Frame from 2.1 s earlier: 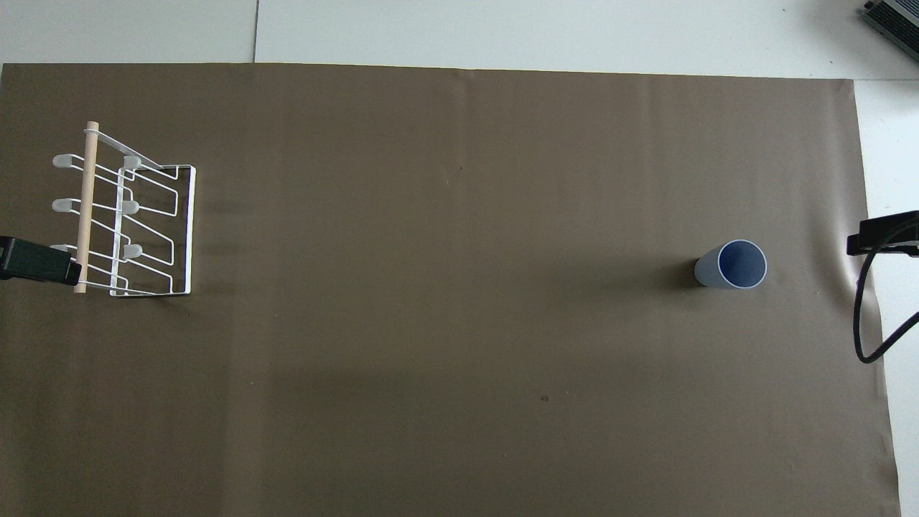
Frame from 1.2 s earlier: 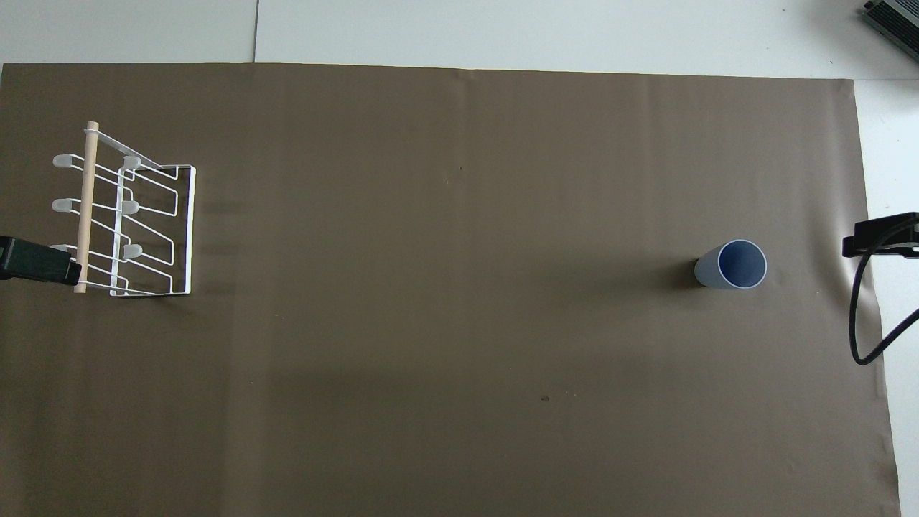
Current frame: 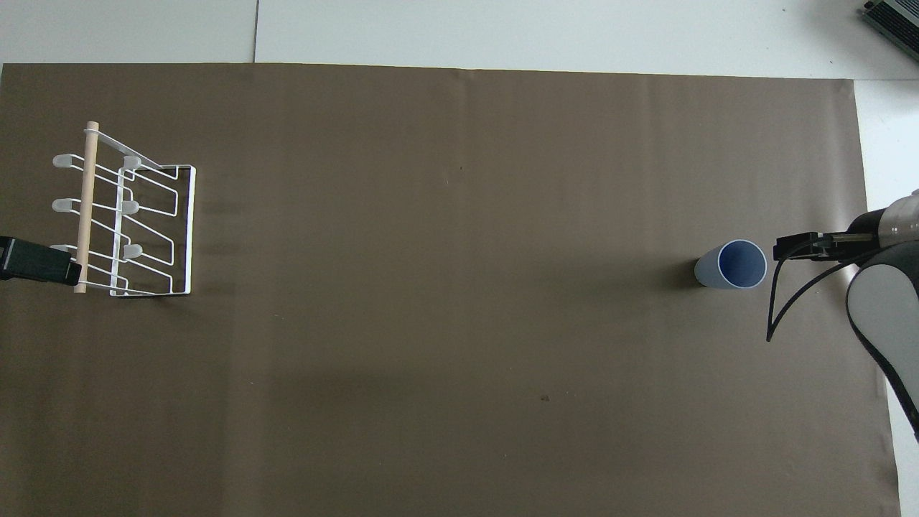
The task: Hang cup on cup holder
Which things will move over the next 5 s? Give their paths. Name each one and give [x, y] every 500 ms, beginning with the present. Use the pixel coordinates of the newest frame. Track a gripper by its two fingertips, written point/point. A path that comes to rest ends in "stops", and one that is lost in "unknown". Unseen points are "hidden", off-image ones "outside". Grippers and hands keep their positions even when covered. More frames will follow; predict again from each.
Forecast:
blue plastic cup: [731, 266] [731, 266] [731, 266] [731, 266] [731, 266] [731, 266] [727, 256] [722, 241] [705, 237] [666, 234] [631, 227]
robot's left gripper: [68, 273]/outside [68, 273]/outside [68, 273]/outside [68, 273]/outside [67, 273]/outside [59, 276]/outside [58, 276]/outside [62, 276]/outside [92, 266]/[8, 271] [187, 257]/[110, 283] [289, 232]/[232, 298]
robot's right gripper: [838, 255]/[777, 252] [802, 257]/[747, 255] [784, 260]/[733, 260] [778, 261]/[729, 260] [781, 256]/[732, 255] [764, 255]/[738, 255] [751, 254]/[749, 254] [748, 237]/[745, 237] [734, 232]/[731, 232] [693, 228]/[690, 228] [658, 227]/[657, 227]

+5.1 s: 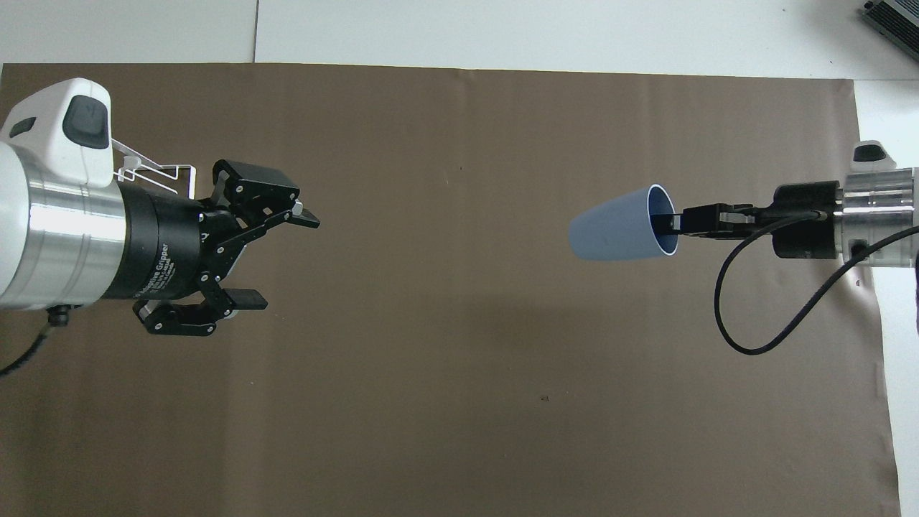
blue plastic cup: [625, 225] [589, 227] [553, 229] [524, 224] [500, 218] [497, 233] stops
robot's left gripper: [309, 220]/[261, 295] [374, 218]/[356, 313] [408, 229]/[403, 327] [429, 230]/[431, 332] [421, 207]/[428, 308] [417, 182]/[429, 282] [431, 183]/[443, 282] [458, 183]/[472, 283] [460, 186]/[476, 282] [463, 187]/[479, 284] [475, 187]/[491, 281]
robot's right gripper: [653, 224]/[652, 224] [617, 228]/[616, 227] [582, 233]/[582, 233] [543, 230]/[543, 229] [526, 225]/[527, 224] [523, 237]/[524, 237] stops

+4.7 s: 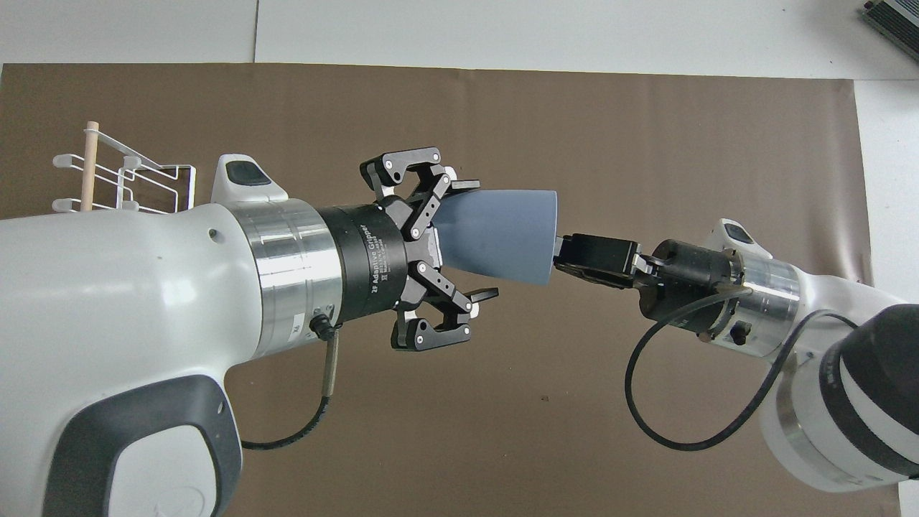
blue plastic cup: [492, 234] [496, 232] [505, 217] [505, 216] [505, 215] [502, 218] [490, 228] [472, 244] [443, 256] [397, 251] [337, 241]
robot's left gripper: [470, 188]/[487, 286] [477, 189]/[495, 274] [477, 180]/[499, 260] [477, 179]/[500, 259] [477, 179]/[500, 259] [475, 182]/[498, 261] [467, 192]/[485, 267] [447, 209]/[455, 280] [421, 215]/[420, 282] [386, 217]/[372, 276] [337, 209]/[311, 258]
robot's right gripper: [520, 238]/[520, 238] [523, 237]/[523, 237] [524, 237]/[528, 232] [529, 239]/[537, 229] [582, 239]/[598, 230] [642, 256]/[663, 251] [681, 266]/[672, 263] [715, 263]/[674, 260] [776, 246]/[715, 253] [836, 244]/[763, 249] [894, 238]/[812, 238]

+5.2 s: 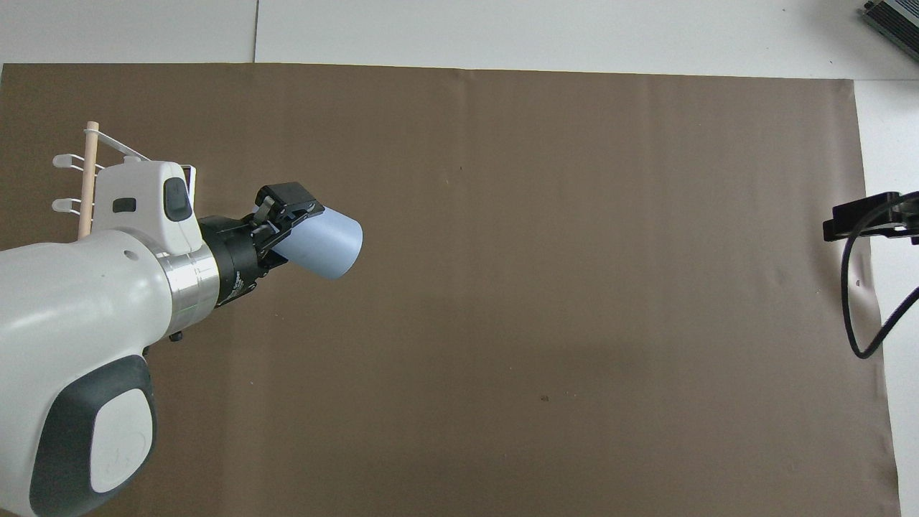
blue plastic cup: [313, 237] [242, 219] [174, 198] [131, 168] [121, 138] [116, 127] [106, 129] [110, 136] [119, 147] [124, 160] [130, 166]
robot's left gripper: [315, 206]/[284, 250] [255, 196]/[214, 228] [187, 177]/[141, 203] [139, 146]/[92, 167] [132, 122]/[83, 139] [116, 103]/[67, 119] [112, 112]/[63, 127] [124, 125]/[77, 139] [133, 135]/[87, 148] [136, 148]/[92, 161] [142, 154]/[97, 168]
robot's right gripper: [911, 235]/[830, 231] [915, 249]/[835, 243] outside/[849, 254] outside/[846, 255] outside/[845, 255] outside/[848, 255] outside/[845, 256] outside/[851, 257] outside/[864, 259] stops

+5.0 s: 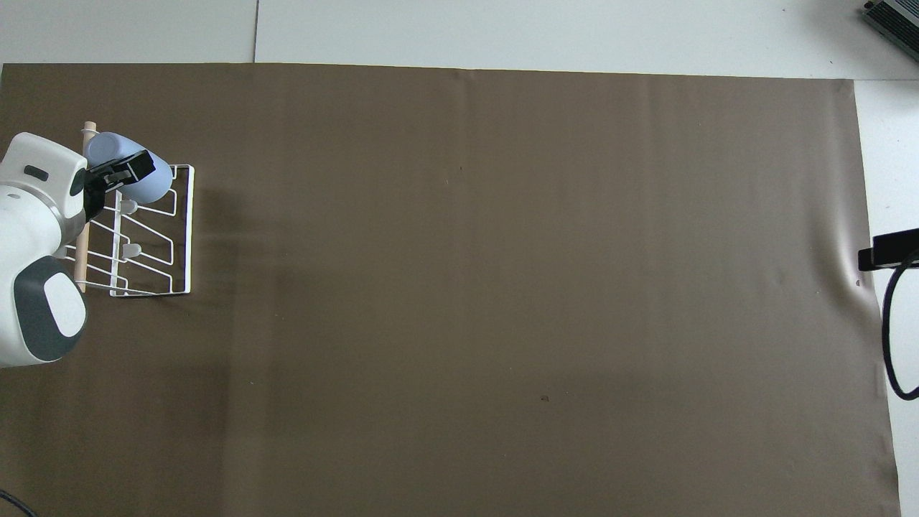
blue plastic cup: [131, 167] [133, 170] [134, 171] [134, 171] [137, 172] [149, 174] stops
robot's left gripper: [142, 155]/[98, 168] [145, 158]/[100, 169] [146, 160]/[100, 170] [146, 160]/[100, 170] [146, 160]/[100, 170] [151, 160]/[95, 173] [153, 160]/[96, 172] [162, 158]/[103, 169] [173, 171]/[106, 178] [174, 194]/[99, 195] [149, 224]/[66, 218]

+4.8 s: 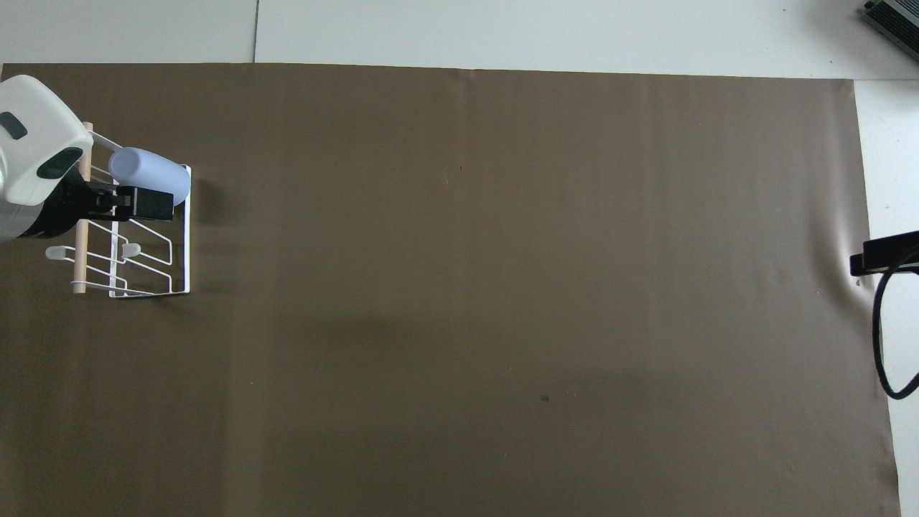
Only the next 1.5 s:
robot's left gripper: [163, 209]/[83, 206] [131, 242]/[43, 236] [115, 256]/[26, 251] [105, 259]/[16, 247]

